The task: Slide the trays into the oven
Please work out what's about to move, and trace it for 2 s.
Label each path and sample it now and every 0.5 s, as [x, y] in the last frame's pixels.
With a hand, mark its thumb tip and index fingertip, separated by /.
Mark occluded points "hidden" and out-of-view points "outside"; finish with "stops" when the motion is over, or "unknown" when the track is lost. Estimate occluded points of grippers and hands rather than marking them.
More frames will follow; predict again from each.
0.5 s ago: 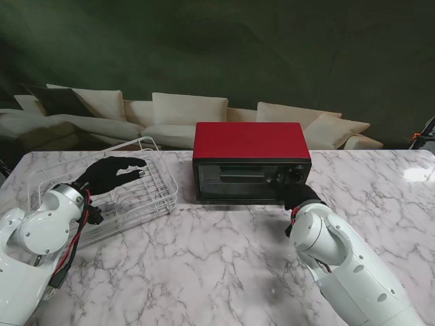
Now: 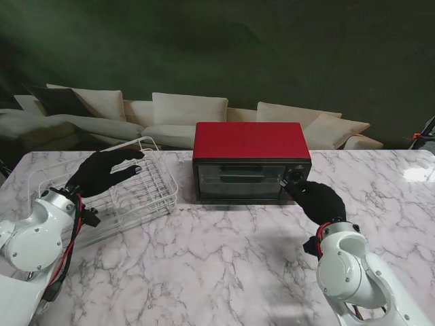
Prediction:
left robot hand: [139, 169]/[144, 156] [154, 157]/[160, 130] [181, 173]/[187, 160] [175, 178]/[181, 165] [171, 181]/[176, 170]
right robot hand: [281, 183]/[291, 182] [266, 165]/[256, 151] [245, 172]/[230, 162] [246, 174]/[232, 167] [247, 176]/[233, 171]

